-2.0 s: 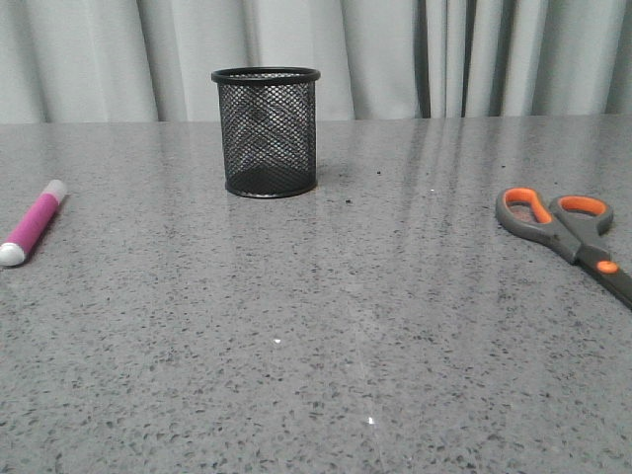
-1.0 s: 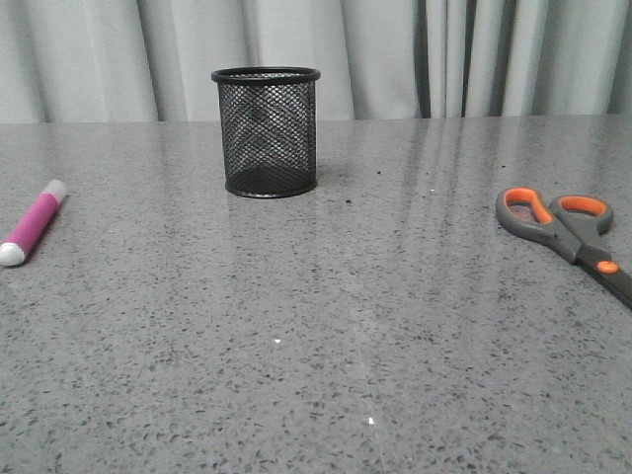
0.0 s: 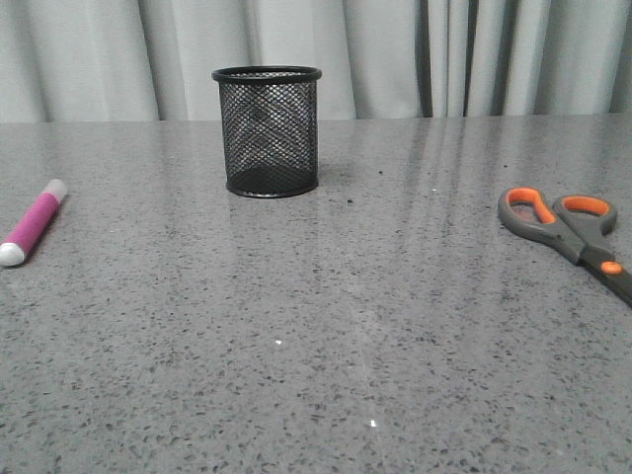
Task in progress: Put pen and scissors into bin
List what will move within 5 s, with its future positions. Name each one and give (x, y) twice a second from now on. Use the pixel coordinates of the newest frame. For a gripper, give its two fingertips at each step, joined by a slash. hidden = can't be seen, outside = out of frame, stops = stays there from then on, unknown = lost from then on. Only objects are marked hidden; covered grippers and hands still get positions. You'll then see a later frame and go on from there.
pink pen with white ends: (34, 222) (34, 222) (34, 222) (38, 222) (32, 216) hidden (277, 33) (263, 90) (270, 114) (278, 116) (278, 116)
left gripper: outside outside (0, 191)/(45, 183) (41, 205)/(87, 199) (66, 202)/(82, 200) outside outside outside outside outside outside
right gripper: outside outside outside outside outside outside outside outside (581, 161)/(630, 156) (562, 201)/(630, 194) outside

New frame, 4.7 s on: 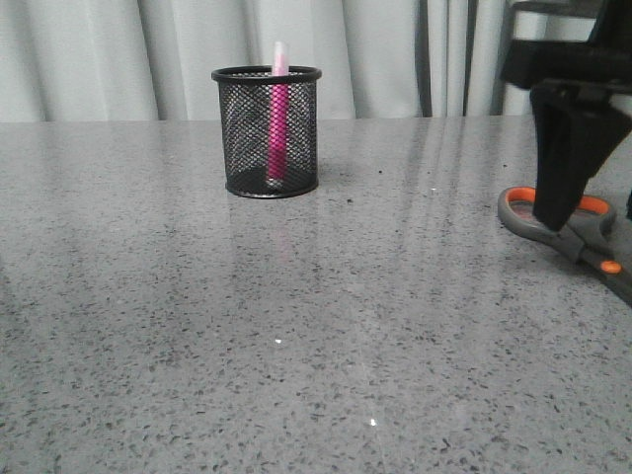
pink pen with white ends: (278, 116) (278, 116) (278, 116) (278, 116) (278, 116) (278, 116) (264, 117) stops
gray and orange scissors: (573, 237) hidden hidden hidden (254, 20) (262, 57) (266, 76) stops
right gripper: (550, 228)/(630, 219) outside outside outside outside (242, 15)/(262, 17) (248, 35)/(268, 37) outside outside outside outside

